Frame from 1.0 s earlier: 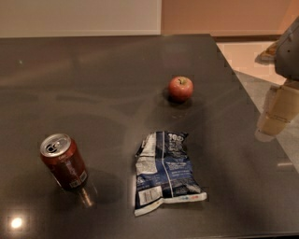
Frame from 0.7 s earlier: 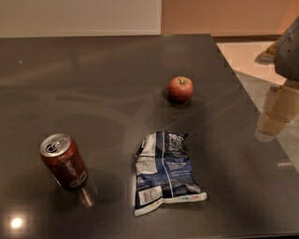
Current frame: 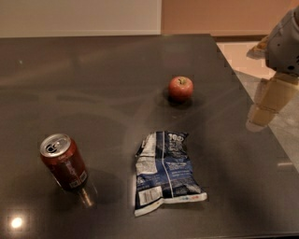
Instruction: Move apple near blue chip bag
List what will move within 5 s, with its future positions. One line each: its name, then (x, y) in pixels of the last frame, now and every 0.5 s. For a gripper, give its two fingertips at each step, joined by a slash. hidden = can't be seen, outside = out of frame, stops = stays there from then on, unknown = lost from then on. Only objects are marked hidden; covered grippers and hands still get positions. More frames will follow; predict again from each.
red apple: (181, 89) (181, 89) (181, 89) (181, 89) (181, 89) (188, 91) (195, 93) (201, 100) (206, 117) (205, 132) (205, 141)
robot gripper: (254, 127)/(249, 55) (227, 111)/(227, 51) (201, 101)/(206, 53) (187, 99)/(192, 63) (177, 99)/(180, 81) (187, 103)/(186, 84) (197, 106)/(192, 88) (206, 114)/(197, 95) (213, 133)/(199, 109) (213, 148)/(198, 123) (214, 158)/(197, 131)

